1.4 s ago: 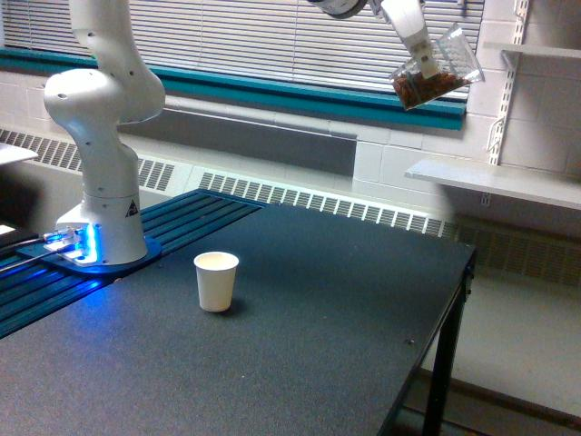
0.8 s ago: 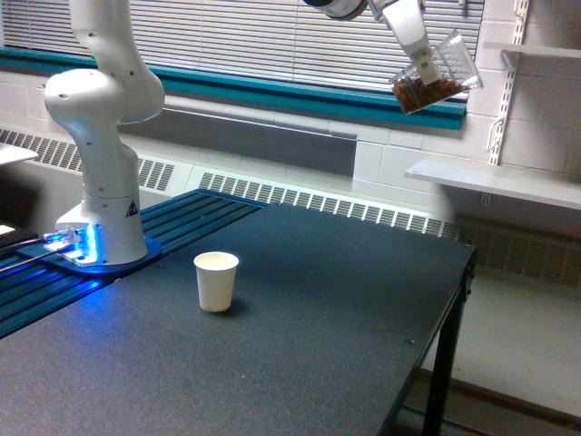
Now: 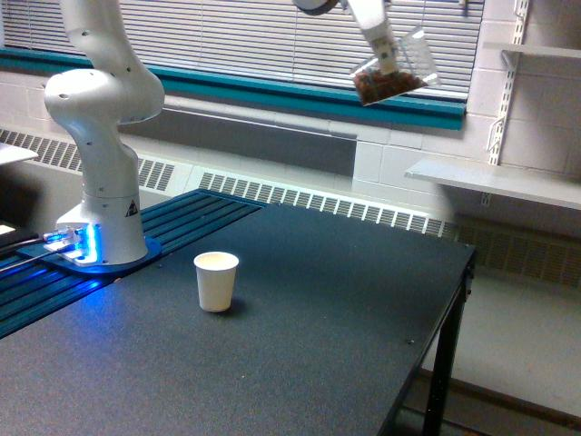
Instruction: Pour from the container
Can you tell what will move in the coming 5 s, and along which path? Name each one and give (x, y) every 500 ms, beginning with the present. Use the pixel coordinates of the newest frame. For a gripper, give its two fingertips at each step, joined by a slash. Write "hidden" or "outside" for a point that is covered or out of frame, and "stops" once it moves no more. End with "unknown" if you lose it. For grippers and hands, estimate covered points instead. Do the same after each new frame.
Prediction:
clear plastic cup: (396, 69) (354, 94) (318, 111) (290, 124) (264, 143) (246, 150) (235, 155) (228, 165) (220, 169) (215, 162) (207, 147)
brown almonds: (384, 86) (341, 111) (305, 126) (278, 140) (251, 155) (235, 161) (226, 165) (221, 174) (218, 178) (221, 183) (229, 203)
white robot gripper: (389, 74)/(396, 66) (345, 98)/(356, 92) (306, 115)/(321, 110) (276, 130)/(294, 124) (249, 147)/(270, 142) (229, 153)/(253, 149) (216, 158)/(244, 154) (207, 166)/(237, 164) (198, 168)/(231, 168) (192, 161)/(226, 163) (183, 147)/(220, 150)

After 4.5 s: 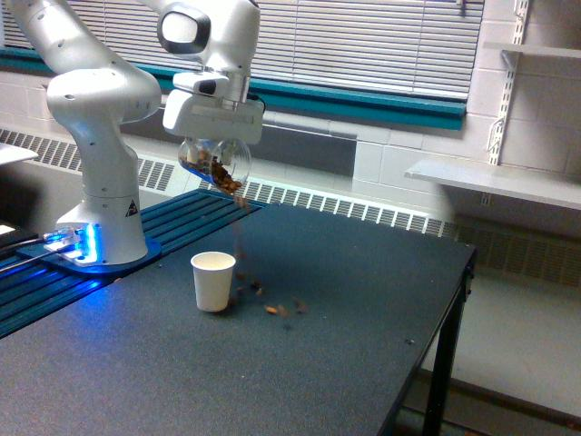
clear plastic cup: (215, 162) (207, 147) (197, 135) (193, 137) (189, 148) (187, 161) (188, 173) (190, 180) (193, 183) stops
brown almonds: (221, 183) (229, 203) (221, 200) (219, 208) (218, 218) (216, 229) (216, 243) (216, 261) (221, 279) (230, 293) (231, 297)
white robot gripper: (192, 161)/(226, 163) (183, 147)/(220, 150) (171, 134)/(212, 138) (167, 135)/(208, 140) (164, 145)/(206, 151) (162, 156)/(203, 163) (163, 167)/(202, 174) (165, 173)/(203, 180) (168, 176)/(205, 183) stops

